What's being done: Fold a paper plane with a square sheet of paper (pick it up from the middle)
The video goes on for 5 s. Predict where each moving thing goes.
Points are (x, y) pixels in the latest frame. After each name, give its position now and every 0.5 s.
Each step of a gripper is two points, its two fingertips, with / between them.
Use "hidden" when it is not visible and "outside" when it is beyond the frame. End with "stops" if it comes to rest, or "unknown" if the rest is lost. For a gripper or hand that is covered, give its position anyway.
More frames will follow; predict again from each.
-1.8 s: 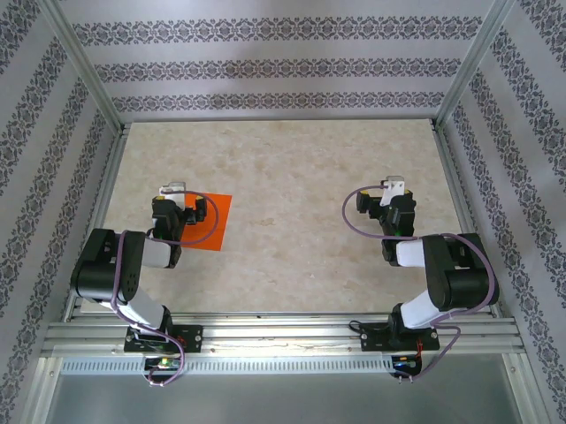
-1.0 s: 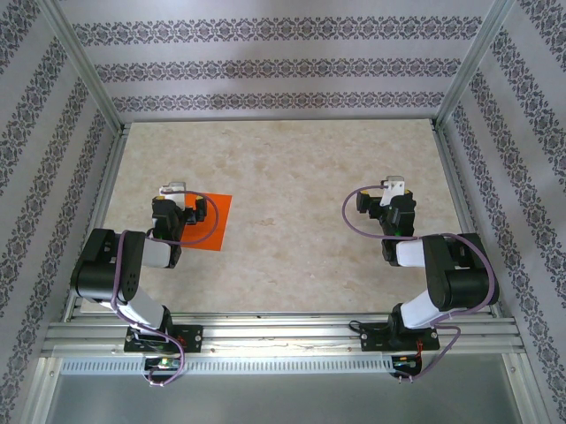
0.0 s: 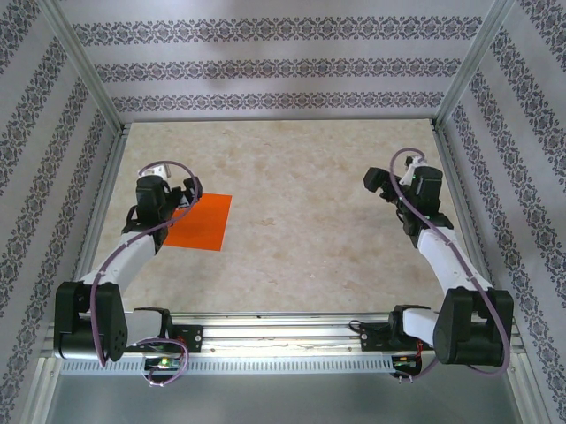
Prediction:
orange paper sheet: (196, 220) (196, 220) (199, 223) (201, 227) (209, 229) (219, 231) (251, 231) (256, 231) stops
robot's left gripper: (164, 189)/(193, 181) (188, 218)/(212, 206) (204, 243)/(226, 229) (221, 251)/(246, 238) (207, 228)/(234, 217) (226, 248)/(253, 237) (267, 247)/(292, 233) (237, 214)/(267, 210) (242, 225)/(270, 229) stops
robot's right gripper: (371, 172)/(395, 183) (339, 194)/(350, 209) (355, 195)/(374, 213) (370, 201)/(385, 222) (327, 215)/(346, 227) (320, 217)/(341, 229) (321, 214)/(343, 227) (306, 219)/(329, 229) (297, 222)/(321, 231) stops

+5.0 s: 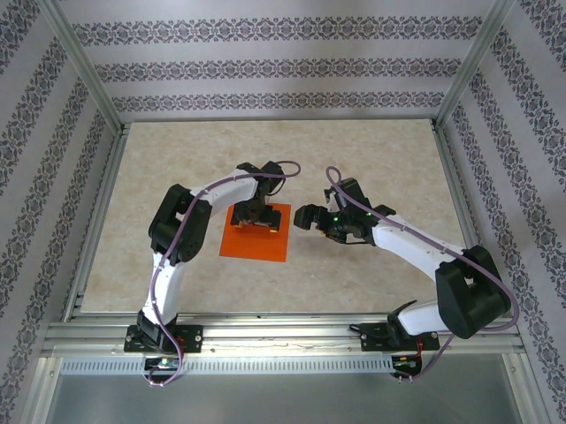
orange paper sheet: (256, 231) (257, 230) (257, 230) (258, 230) (256, 233) (255, 234) (255, 233) (267, 229) (292, 225) (301, 227) (298, 231)
robot's left gripper: (243, 227)/(270, 231) (243, 228)/(270, 232) (246, 228)/(268, 231) (246, 228)/(270, 231) (243, 229)/(272, 232) (241, 231)/(269, 234) (244, 231)/(265, 233) (259, 230)/(269, 229) (289, 221)/(296, 216) (290, 232)/(297, 227) (283, 239)/(292, 234)
robot's right gripper: (296, 222)/(320, 232) (297, 222)/(321, 233) (297, 221)/(321, 231) (297, 220)/(322, 231) (297, 220)/(322, 231) (297, 220)/(321, 231) (297, 220)/(321, 231) (307, 215)/(331, 227) (327, 211)/(348, 228) (310, 212)/(327, 227) (306, 214)/(323, 229)

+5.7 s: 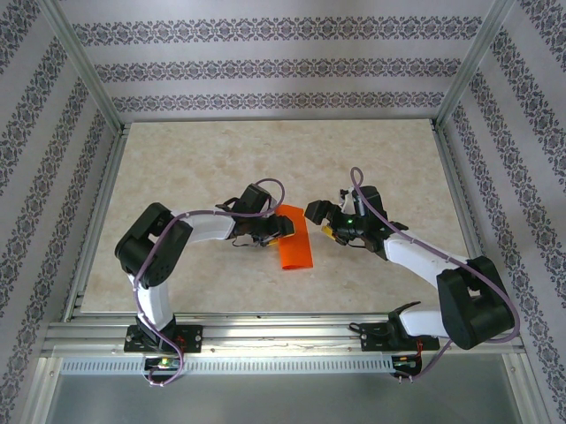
robot's left gripper: (280, 239)/(292, 233) (273, 238)/(289, 232) (267, 239)/(284, 234) (264, 238)/(278, 234) (263, 238)/(278, 235) (264, 239)/(279, 236) (266, 238)/(282, 235) stops
robot's right gripper: (304, 214)/(321, 228) (304, 213)/(321, 228) (301, 212)/(318, 227) (300, 216)/(315, 229) (298, 219)/(309, 229) (298, 225)/(304, 230) (295, 232)/(295, 232) (290, 237)/(290, 237) (290, 242)/(290, 242) (289, 241)/(289, 241) (313, 211)/(316, 214)

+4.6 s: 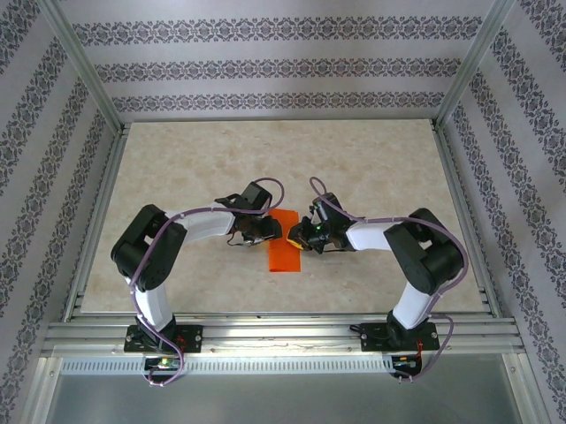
robot's left gripper: (269, 239)/(279, 237) (269, 239)/(280, 236) (268, 239)/(279, 238) (268, 239)/(279, 238) (268, 239)/(280, 238) (268, 239)/(280, 238) (268, 239)/(280, 238) (268, 239)/(280, 238) (268, 239)/(280, 238) (268, 239)/(280, 238) (267, 224)/(275, 222)
robot's right gripper: (288, 238)/(290, 240) (318, 216)/(321, 220) (320, 223)/(323, 226) (318, 224)/(321, 228) (316, 224)/(319, 228) (314, 224)/(317, 228) (312, 225)/(315, 228) (296, 231)/(296, 231) (292, 240)/(292, 240) stops

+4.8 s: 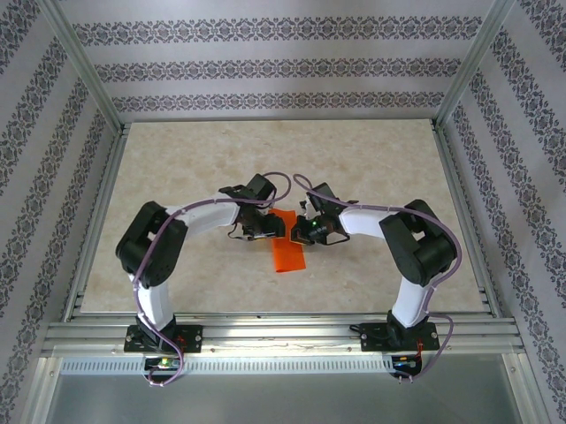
robot's left gripper: (266, 237)/(280, 236) (279, 221)/(279, 221) (278, 236)/(279, 235) (275, 240)/(275, 240) (278, 248)/(278, 248) (275, 249)/(275, 249) (279, 257)/(279, 257) (275, 258)/(276, 258) (284, 264)/(284, 264) (279, 268)/(280, 267) (282, 270)/(283, 269)

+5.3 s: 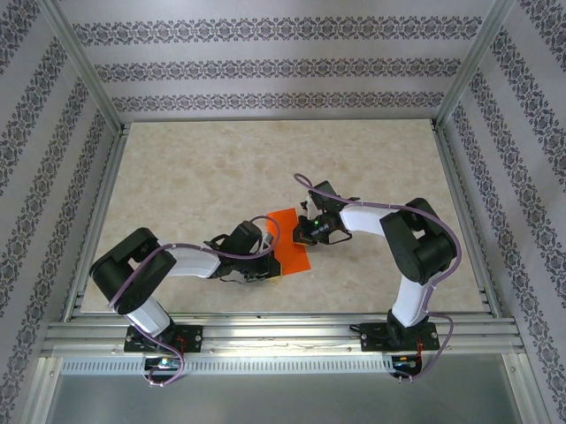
robot's left gripper: (281, 274)/(281, 274) (280, 269)/(281, 268) (279, 227)/(279, 226) (275, 232)/(275, 232) (274, 228)/(275, 228) (274, 222)/(274, 222) (272, 224)/(272, 224) (268, 220)/(268, 220) (264, 218)/(266, 217) (257, 212)/(259, 210) (271, 219)/(272, 218)

